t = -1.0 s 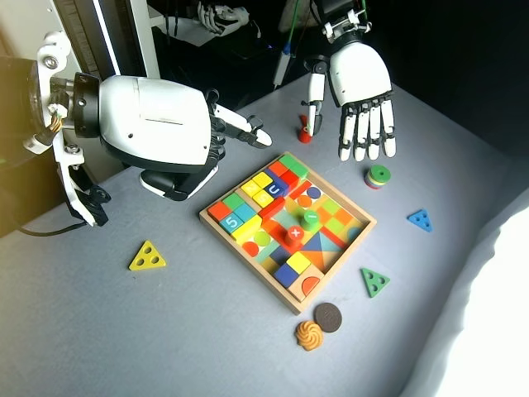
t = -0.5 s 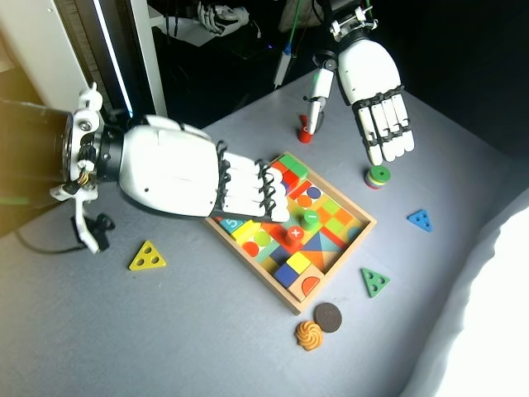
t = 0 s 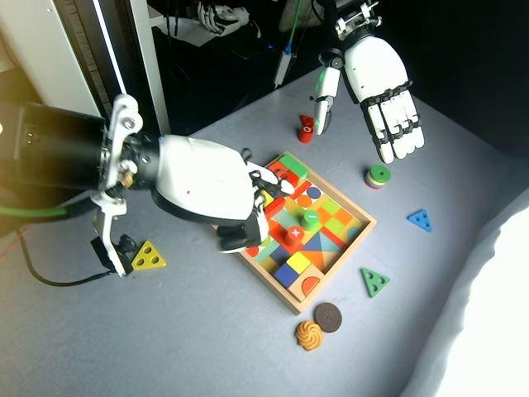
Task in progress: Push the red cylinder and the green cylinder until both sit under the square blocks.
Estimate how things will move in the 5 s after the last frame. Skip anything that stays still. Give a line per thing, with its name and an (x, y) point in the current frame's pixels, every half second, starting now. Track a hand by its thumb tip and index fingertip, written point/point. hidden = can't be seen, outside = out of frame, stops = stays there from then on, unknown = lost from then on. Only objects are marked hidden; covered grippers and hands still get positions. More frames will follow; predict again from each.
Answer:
red cylinder with cross mark: (294, 236) hidden hidden hidden (295, 236) (294, 238) (285, 242) (261, 242) (250, 243) stops
left robot hand: (260, 184)/(293, 190) (283, 197)/(312, 200) (293, 210)/(315, 213) (290, 219)/(308, 222) (288, 223)/(305, 227) (283, 228)/(300, 231) (271, 231)/(291, 234) (250, 230)/(270, 233) (233, 233)/(254, 237) (232, 230)/(250, 238) (252, 224)/(268, 232)

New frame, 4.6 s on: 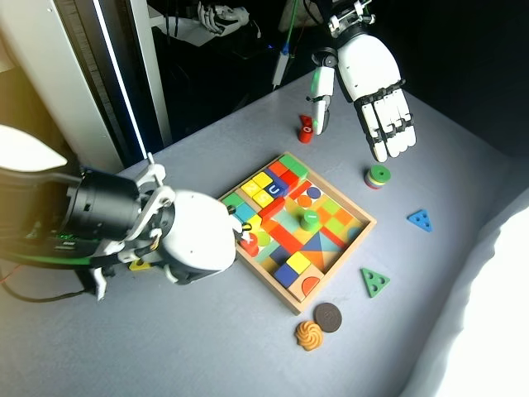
green cylinder with minus mark: (309, 219) hidden hidden hidden hidden hidden hidden hidden hidden hidden (261, 232)
left robot hand: (231, 230)/(249, 238) (257, 223)/(273, 230) (282, 216)/(297, 222) (302, 210)/(317, 215) (303, 208)/(318, 213) (302, 206)/(318, 212) (283, 212)/(299, 218) (259, 217)/(274, 222) (247, 212)/(264, 219) (239, 205)/(257, 214) (233, 199)/(251, 209)

